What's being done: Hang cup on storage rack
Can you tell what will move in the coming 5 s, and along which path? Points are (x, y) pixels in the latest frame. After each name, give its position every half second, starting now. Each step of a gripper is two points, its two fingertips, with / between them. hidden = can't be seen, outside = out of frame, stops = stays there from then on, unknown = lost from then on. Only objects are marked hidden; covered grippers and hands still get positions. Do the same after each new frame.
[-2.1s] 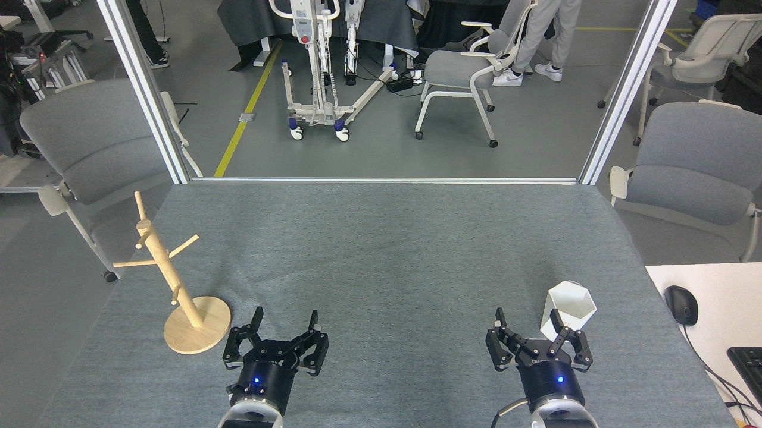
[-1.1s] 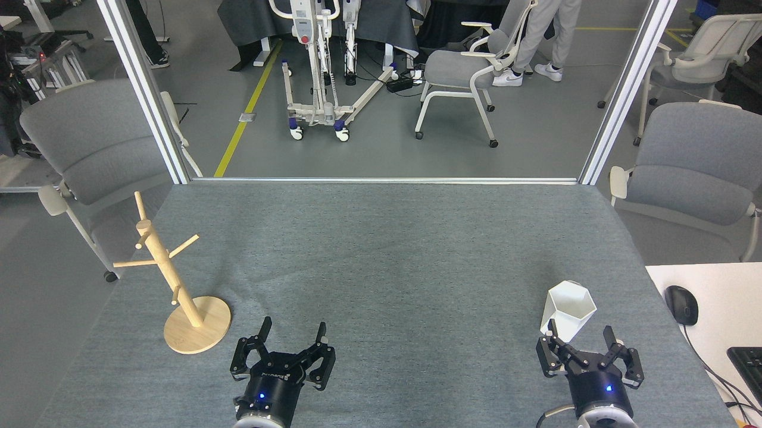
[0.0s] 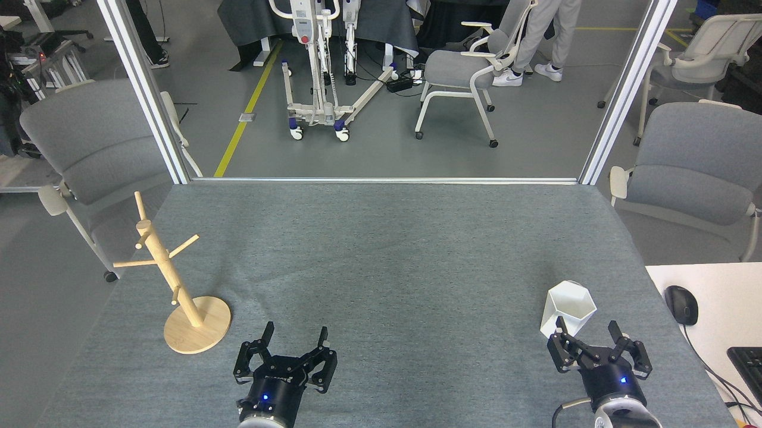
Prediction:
white hexagonal cup: (567, 310) (567, 310) (567, 310) (567, 310) (566, 310) (563, 308) (564, 288) (558, 256) (528, 242) (489, 250) (456, 264)
robot's left gripper: (276, 322)/(325, 327) (277, 326)/(326, 331) (277, 327)/(326, 331) (279, 326)/(327, 331) (279, 326)/(327, 331) (279, 326)/(327, 330) (278, 318)/(326, 323) (278, 302)/(328, 310) (395, 315)/(434, 356) (424, 285)/(458, 327) (422, 272)/(456, 309)
robot's right gripper: (611, 325)/(562, 322) (601, 318)/(554, 316) (597, 314)/(551, 311) (596, 305)/(550, 302) (594, 302)/(549, 298) (585, 297)/(550, 294) (564, 283)/(551, 283) (595, 227)/(582, 224) (546, 226)/(532, 221) (492, 242)/(481, 239) (459, 253)/(451, 252)

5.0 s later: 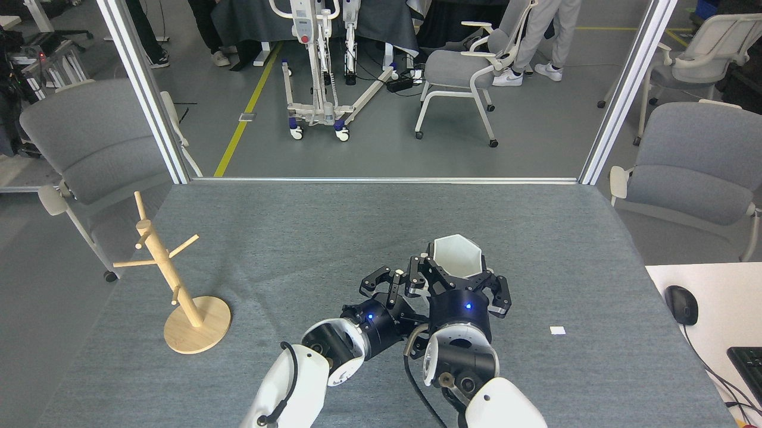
white hexagonal cup: (456, 264) (439, 267) (435, 272) (429, 278) (379, 303) (254, 333) (97, 358) (61, 292) (108, 282) (132, 285) (138, 292)
robot's left gripper: (422, 272)/(456, 310) (450, 284)/(450, 284) (445, 288)/(445, 288) (440, 296)/(440, 296) (396, 316)/(396, 316) (277, 373)/(277, 373) (122, 356)/(122, 356) (82, 289)/(82, 289) (124, 282)/(124, 282) (128, 283)/(158, 292) (112, 295)/(167, 307)
robot's right gripper: (460, 253)/(452, 252) (438, 258)/(433, 257) (458, 273)/(406, 259) (457, 243)/(401, 232) (507, 210)/(452, 194) (610, 264)/(563, 263) (613, 289)/(566, 294) (594, 307)/(545, 310) (580, 316)/(531, 320) stops

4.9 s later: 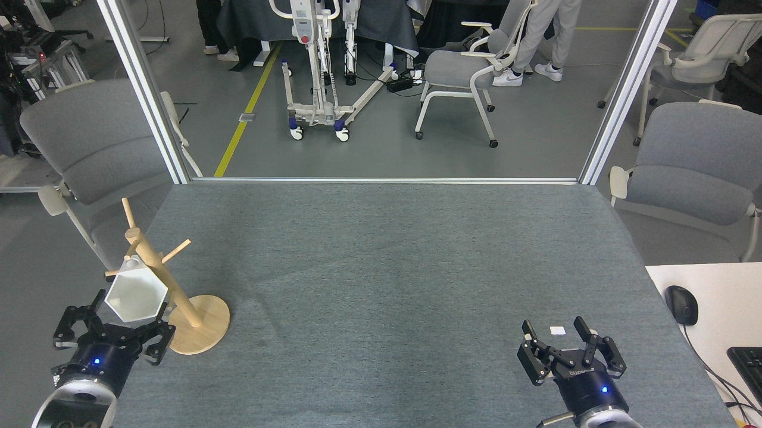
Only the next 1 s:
robot's left gripper: (111, 291)/(167, 303) (119, 337)/(172, 348) (220, 320)/(269, 327)
robot's right gripper: (576, 321)/(528, 325) (577, 319)/(529, 323) (577, 300)/(528, 304)

